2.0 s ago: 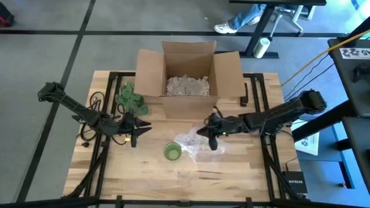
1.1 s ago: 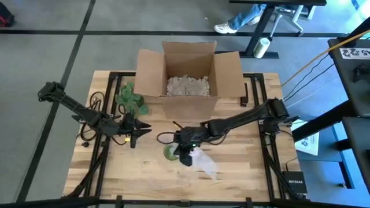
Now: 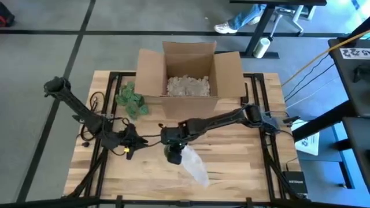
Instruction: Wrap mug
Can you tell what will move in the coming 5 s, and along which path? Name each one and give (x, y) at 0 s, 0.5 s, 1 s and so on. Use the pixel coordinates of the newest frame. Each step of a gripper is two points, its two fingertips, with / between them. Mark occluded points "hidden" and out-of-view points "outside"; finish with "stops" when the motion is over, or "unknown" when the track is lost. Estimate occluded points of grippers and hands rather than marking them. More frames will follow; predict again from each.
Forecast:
left gripper: (149, 146)/(148, 142) (150, 154)/(149, 150) (146, 158)/(145, 154) (133, 160)/(132, 156) (131, 163)/(131, 159) (141, 161)/(140, 157) (158, 154)/(156, 150) (167, 151)/(165, 147) (169, 151)/(167, 146) (172, 151)/(170, 145) (172, 152)/(170, 147)
right gripper: (168, 151)/(168, 150) (169, 151)/(169, 150) (169, 151)/(169, 150) (169, 151)/(169, 150) (169, 151)/(169, 150) (169, 151)/(169, 150) (170, 151)/(170, 149) (171, 151)/(171, 149) (173, 150)/(173, 148) (174, 150)/(174, 148) (177, 150)/(177, 147)

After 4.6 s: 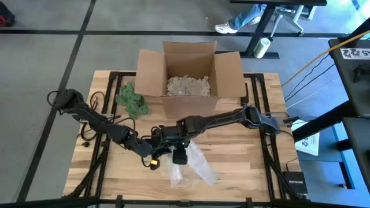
left gripper: (172, 151)/(170, 145) (172, 152)/(170, 147) (172, 153)/(171, 150) (171, 152)/(170, 151) (169, 151)/(168, 149) (169, 150)/(168, 148) (171, 145)/(171, 143) (172, 143)/(171, 141) (171, 142)/(170, 140) (175, 138)/(174, 137) (180, 134)/(179, 131)
right gripper: (175, 150)/(175, 148) (178, 150)/(178, 147) (181, 151)/(181, 146) (194, 148)/(195, 142) (213, 147)/(215, 144) (214, 151)/(215, 149) (209, 145)/(209, 142) (204, 147)/(204, 142) (201, 151)/(200, 144) stops

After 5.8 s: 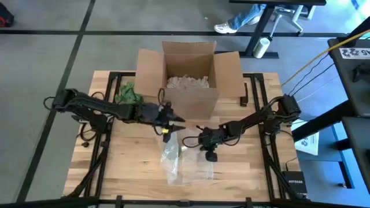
left gripper: (186, 128)/(186, 121) (164, 136)/(164, 129) (174, 147)/(175, 140) (180, 143)/(179, 137) (181, 143)/(180, 136) (180, 143)/(180, 136) (180, 143)/(179, 137) (180, 144)/(180, 138) (180, 146)/(180, 139) (177, 151)/(179, 145) (178, 155)/(181, 149)
right gripper: (200, 150)/(199, 147) (200, 150)/(199, 147) (200, 150)/(199, 147) (200, 147)/(200, 145) (201, 142)/(201, 140) (203, 137)/(203, 135) (204, 133)/(204, 131) (206, 136)/(206, 134) (208, 140)/(208, 138) stops

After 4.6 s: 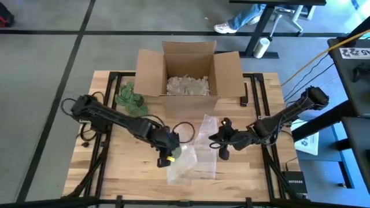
left gripper: (176, 153)/(179, 146) (179, 156)/(182, 150) (180, 157)/(183, 151) (181, 158)/(184, 153) (179, 158)/(182, 153) (177, 157)/(180, 151) (178, 154)/(181, 148) (177, 156)/(180, 151) (177, 157)/(179, 154) stops
right gripper: (209, 139)/(209, 137) (209, 140)/(209, 138) (210, 140)/(210, 138) (210, 140)/(210, 138) (207, 141)/(207, 139) (204, 142)/(204, 140) (204, 143)/(204, 141) (203, 143)/(203, 141) (202, 142)/(202, 141) (199, 143)/(199, 141) (196, 144)/(196, 142)

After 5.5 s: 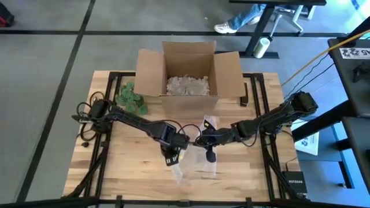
left gripper: (176, 157)/(178, 154) (177, 157)/(180, 153) (175, 157)/(179, 151) (174, 157)/(177, 151) (168, 159)/(171, 154) (164, 164)/(167, 158) (160, 172)/(162, 168) (158, 179)/(159, 176) (157, 184)/(157, 181) stops
right gripper: (193, 144)/(193, 143) (193, 144)/(193, 143) (193, 144)/(193, 142) (196, 145)/(196, 139) (206, 154)/(206, 146) (206, 167)/(206, 160) (202, 171)/(201, 164) (199, 173)/(198, 165) (199, 170)/(199, 162) (202, 166)/(202, 159) (205, 164)/(206, 157)

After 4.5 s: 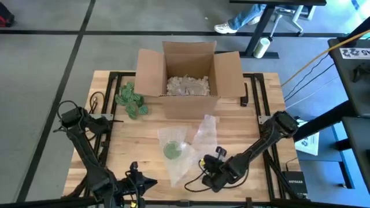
clear bubble wrap sheet: (188, 149) (188, 149) (188, 149) (188, 149) (188, 149) (188, 148) (188, 148) (187, 148) (185, 148) (177, 152) (176, 152)
left gripper: (157, 184)/(157, 181) (156, 184)/(157, 181) (154, 187)/(154, 184) (154, 187)/(154, 184) (154, 187)/(154, 184) (154, 187)/(154, 184) (154, 187)/(154, 184) (154, 187)/(154, 184) (154, 187)/(154, 184) (153, 188)/(153, 185) (151, 191)/(151, 188)
right gripper: (202, 166)/(202, 159) (205, 164)/(206, 157) (202, 162)/(203, 159) (202, 165)/(203, 162) (201, 164)/(202, 162) (200, 164)/(201, 161) (202, 160)/(203, 158) (204, 153)/(205, 151) (196, 159)/(198, 157) (183, 182)/(183, 179) (179, 181)/(179, 179)

